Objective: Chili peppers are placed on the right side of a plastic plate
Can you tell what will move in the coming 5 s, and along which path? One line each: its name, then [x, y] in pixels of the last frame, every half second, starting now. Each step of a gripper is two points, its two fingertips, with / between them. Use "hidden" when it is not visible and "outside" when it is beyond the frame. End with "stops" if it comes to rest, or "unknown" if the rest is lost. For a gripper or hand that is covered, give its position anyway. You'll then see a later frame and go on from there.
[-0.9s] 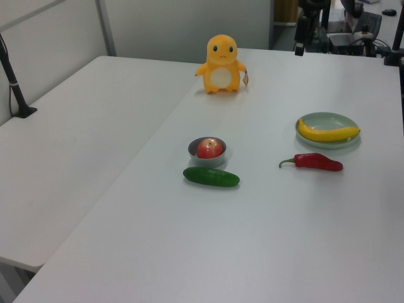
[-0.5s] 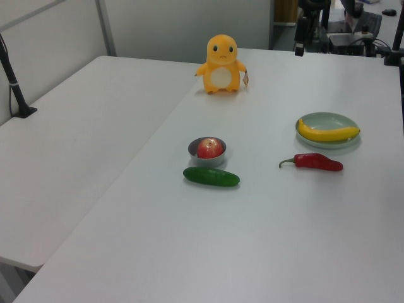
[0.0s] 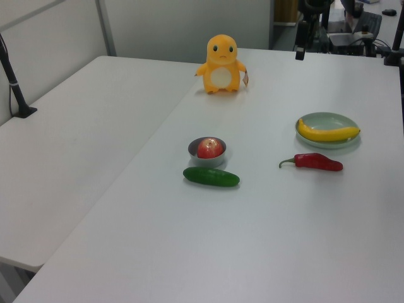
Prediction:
red chili pepper: [315, 162] [315, 162] [315, 162] [315, 162] [315, 162] [315, 162] [315, 164] [315, 165] [310, 153] [308, 110] [311, 81]
gripper: [308, 49]/[300, 60] [310, 63]/[303, 74] [313, 87]/[309, 100] [320, 116]/[319, 131] [324, 139]/[324, 155] [321, 153]/[320, 169] [319, 155]/[318, 169] [319, 161]/[319, 168] [314, 154]/[314, 160] [312, 108]/[311, 113] [315, 77]/[314, 81]

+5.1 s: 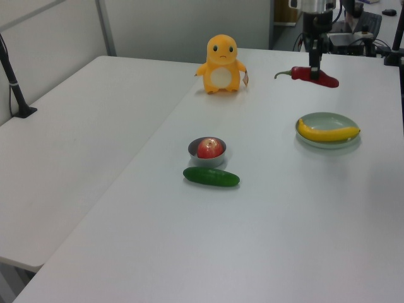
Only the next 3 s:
red chili pepper: [312, 76] [323, 66] [320, 86] [325, 103] [327, 109] stops
gripper: [316, 75]/[315, 79] [327, 64]/[327, 68] [324, 84]/[324, 88] [331, 107]/[331, 112] [332, 107]/[332, 113] [332, 95]/[328, 106] [318, 57]/[310, 68]

